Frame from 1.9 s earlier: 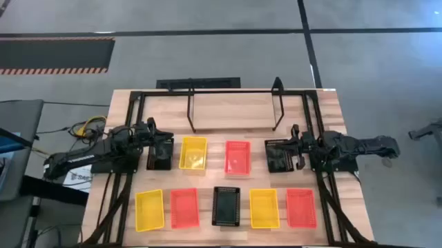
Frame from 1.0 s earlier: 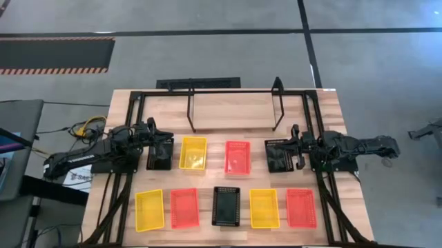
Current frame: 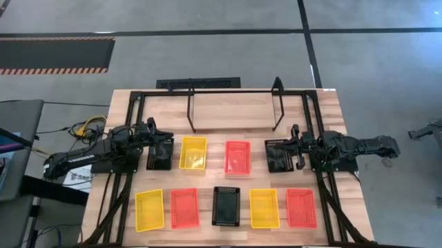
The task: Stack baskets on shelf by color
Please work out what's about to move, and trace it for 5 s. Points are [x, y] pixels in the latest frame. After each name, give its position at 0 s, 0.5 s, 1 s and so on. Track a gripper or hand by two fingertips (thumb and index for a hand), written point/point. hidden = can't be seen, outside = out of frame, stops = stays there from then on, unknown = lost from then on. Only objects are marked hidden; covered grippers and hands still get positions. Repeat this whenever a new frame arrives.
robot's left gripper: [174, 135]/[174, 135] [174, 135]/[174, 135] [173, 132]/[173, 132] [148, 114]/[148, 114] [153, 115]/[151, 124] [153, 119]/[157, 124] [159, 135]/[162, 141] [164, 135]/[164, 141] [159, 138]/[158, 144] [161, 137]/[161, 143] [162, 137]/[162, 143]
robot's right gripper: [276, 146]/[275, 145] [276, 146]/[275, 145] [282, 134]/[282, 133] [311, 116]/[310, 114] [297, 101]/[297, 91] [281, 111]/[279, 99] [291, 123]/[288, 109] [300, 134]/[295, 121] [305, 143]/[299, 130] stops

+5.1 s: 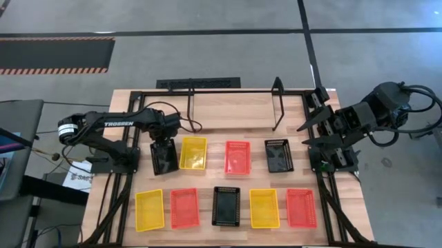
black plastic basket: [164, 157] [164, 157] [164, 155] [165, 147] [171, 134] [186, 121] [205, 111] [219, 104] [211, 108] [208, 110] [207, 112]
robot's left gripper: [162, 137]/[162, 144] [161, 140]/[162, 146] [162, 142]/[162, 142] [163, 136]/[163, 136] [165, 112]/[165, 112] [177, 107]/[177, 107] [208, 90]/[208, 90] [217, 90]/[217, 90] [211, 95]/[211, 95] [207, 94]/[207, 94] [206, 100]/[206, 100]
robot's right gripper: [305, 143]/[299, 129] [306, 142]/[300, 129] [306, 141]/[301, 128] [307, 141]/[301, 128] [300, 138]/[297, 126] [296, 112]/[296, 112] [293, 109]/[293, 109] [305, 106]/[305, 106] [306, 108]/[306, 108] stops

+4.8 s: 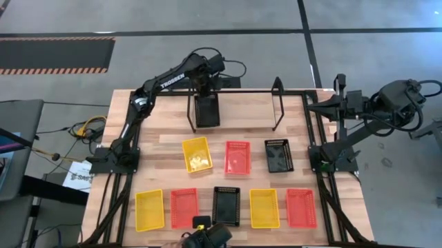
human hand: [182, 247]/[184, 239] [186, 244]/[190, 234] [185, 241]/[191, 230] [185, 240]/[191, 229] [187, 238]/[192, 226] [185, 242]/[189, 231] outside outside outside outside outside
robot's left gripper: [206, 97]/[206, 97] [206, 100]/[206, 100] [206, 97]/[206, 97] [207, 98]/[207, 98] [209, 95]/[209, 100] [210, 88]/[211, 95] [198, 86]/[202, 92] [191, 86]/[195, 93] [188, 120]/[190, 127] [182, 148]/[185, 155] [178, 147]/[184, 152]

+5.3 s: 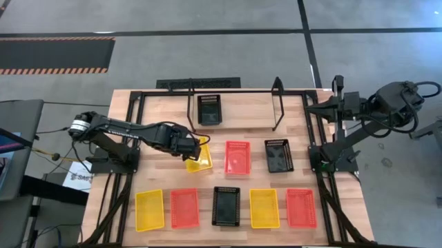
yellow plastic basket: [197, 154] [197, 154] [197, 154] [197, 154] [198, 159] [202, 147] [200, 132] [203, 127] [204, 132] [205, 134] [206, 130]
robot's left gripper: [181, 148]/[188, 151] [181, 159]/[188, 160] [183, 155]/[190, 155] [183, 157]/[190, 157] [188, 155]/[188, 155] [193, 143]/[193, 143] [190, 125]/[190, 125] [194, 121]/[194, 121] [195, 124]/[195, 124] [196, 126]/[196, 126] [197, 120]/[197, 120]
robot's right gripper: [303, 111]/[303, 111] [299, 114]/[299, 114] [298, 115]/[298, 115] [298, 115]/[298, 115] [298, 115]/[298, 115] [289, 111]/[289, 111] [270, 103]/[270, 103] [258, 107]/[258, 107] [251, 126]/[252, 126] [264, 133]/[265, 133] [229, 115]/[233, 112]

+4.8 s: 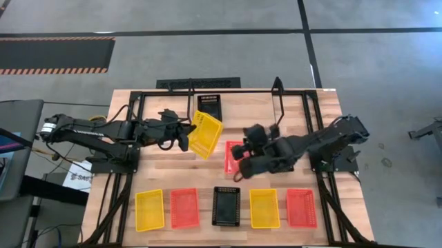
yellow plastic basket: [205, 134] [207, 123] [209, 112] [211, 103] [211, 102] [213, 103] [215, 103] [218, 102] [221, 102] [224, 102] [229, 100]
robot's left gripper: [196, 125]/[196, 125] [201, 112]/[201, 112] [200, 99]/[200, 99] [202, 97]/[202, 97] [201, 94]/[201, 94] [203, 95]/[203, 95] [205, 99]/[205, 99] [206, 100]/[206, 100] [207, 103]/[211, 109] [186, 97]/[190, 109] [172, 105]/[178, 114]
robot's right gripper: [242, 126]/[244, 125] [221, 113]/[229, 105] [219, 117]/[227, 109] [214, 113]/[222, 107] [228, 117]/[236, 111] [220, 112]/[228, 106] [225, 104]/[232, 99] [228, 98]/[228, 97] [228, 99]/[228, 99] [238, 95]/[238, 95] [245, 82]/[245, 82]

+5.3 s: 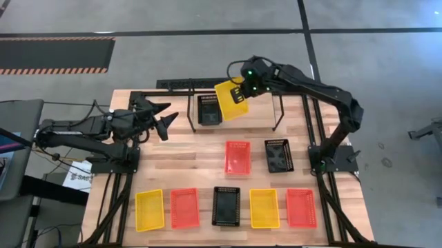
yellow plastic basket: [231, 99] [237, 99] [233, 106] stops
robot's right gripper: [240, 90]/[240, 90] [246, 94]/[246, 94] [241, 102]/[241, 102] [242, 101]/[242, 101] [241, 104]/[241, 104] [241, 105]/[242, 105] [242, 105]/[244, 105] [240, 104]/[242, 104] [239, 98]/[242, 98] [251, 104]/[254, 103] [271, 119]/[274, 117]

